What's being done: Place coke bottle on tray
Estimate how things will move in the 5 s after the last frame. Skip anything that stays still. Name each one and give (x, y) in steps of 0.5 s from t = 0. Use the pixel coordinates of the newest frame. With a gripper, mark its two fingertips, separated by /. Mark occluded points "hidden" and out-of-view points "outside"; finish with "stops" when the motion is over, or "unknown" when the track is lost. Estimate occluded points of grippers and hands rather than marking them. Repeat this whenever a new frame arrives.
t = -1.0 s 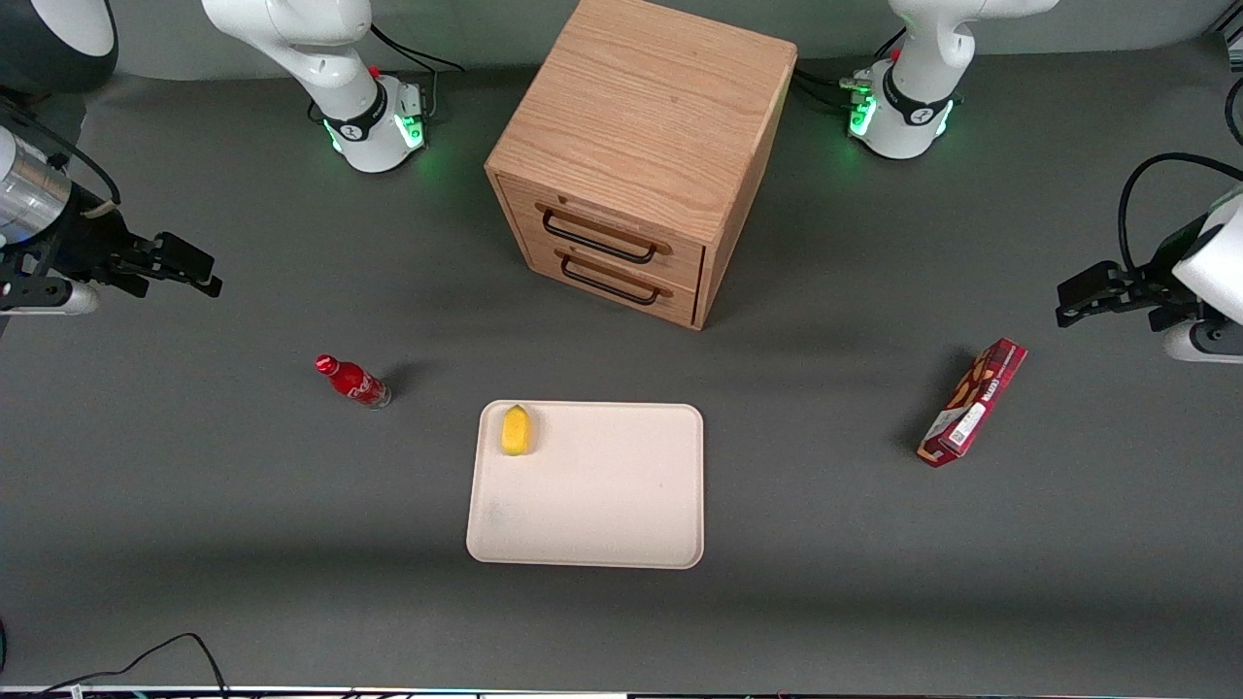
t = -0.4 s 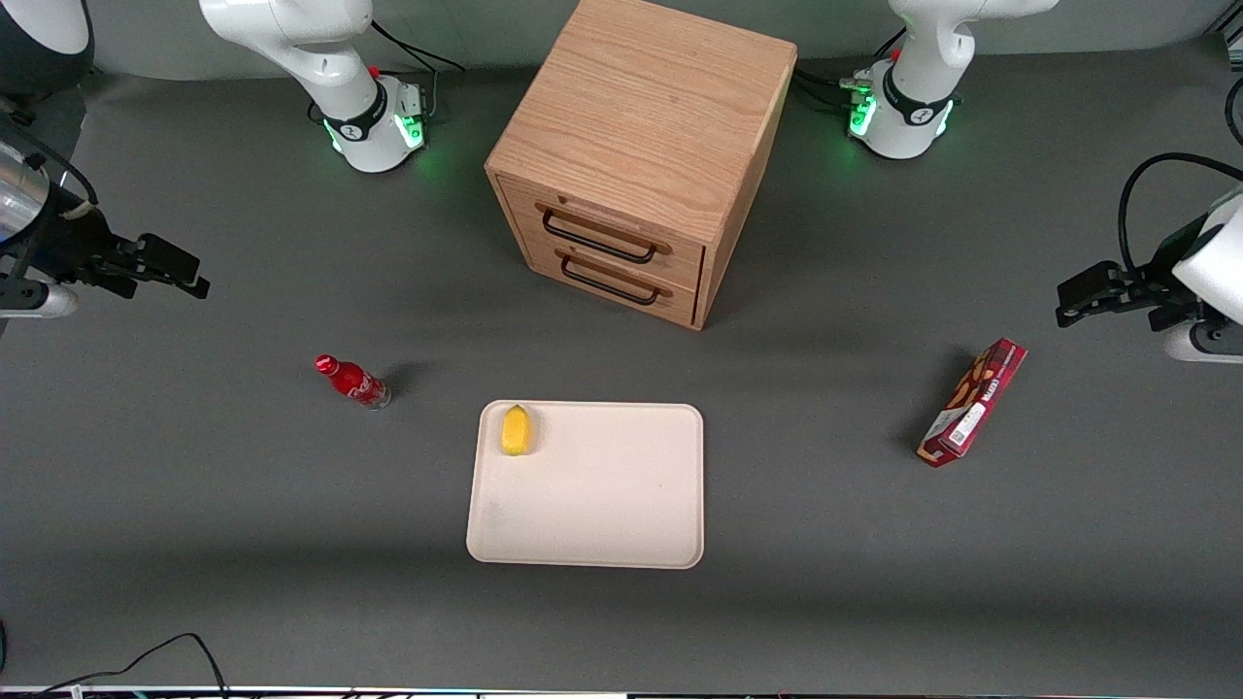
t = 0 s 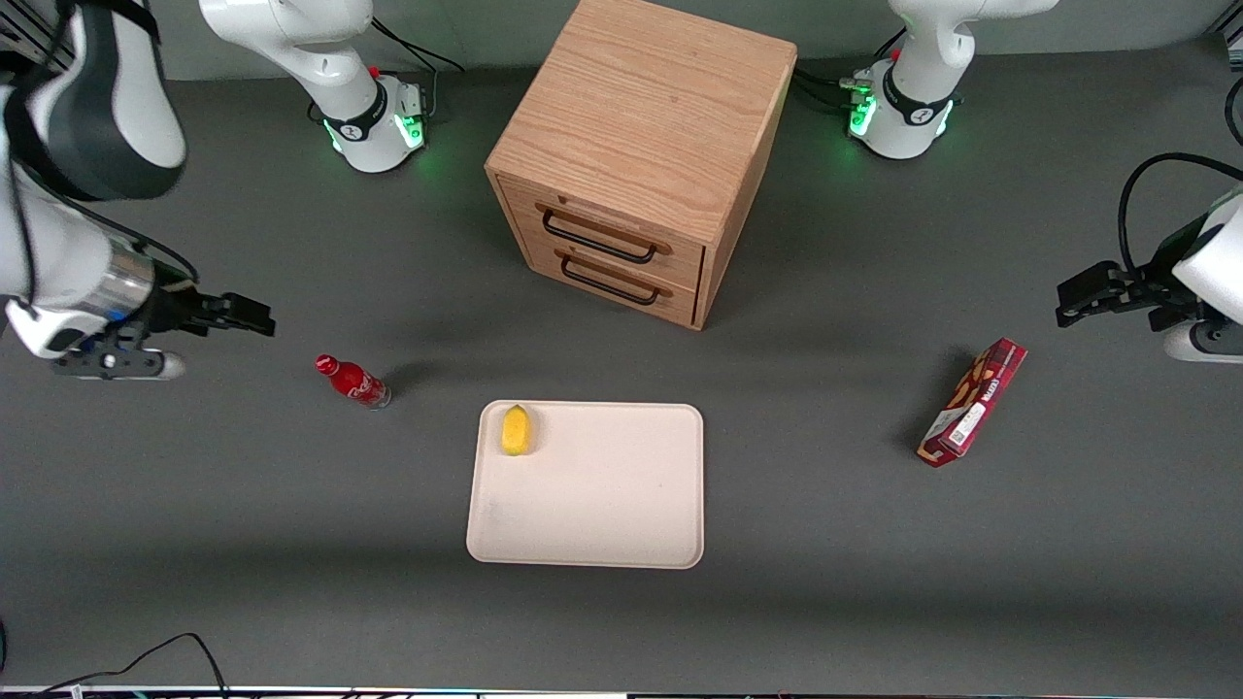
red coke bottle: (355, 382) (355, 382) (355, 382) (355, 382) (333, 360) (253, 319) (292, 368) (395, 435) (489, 497) stops
gripper: (212, 330)/(273, 330) (281, 351)/(335, 350) (292, 360)/(343, 359) (315, 366)/(340, 366) (297, 343)/(316, 343) (160, 258)/(186, 259) (301, 395)/(324, 398) (426, 468)/(445, 474) (467, 481)/(485, 487) (419, 462)/(472, 482) (222, 323)/(289, 331)

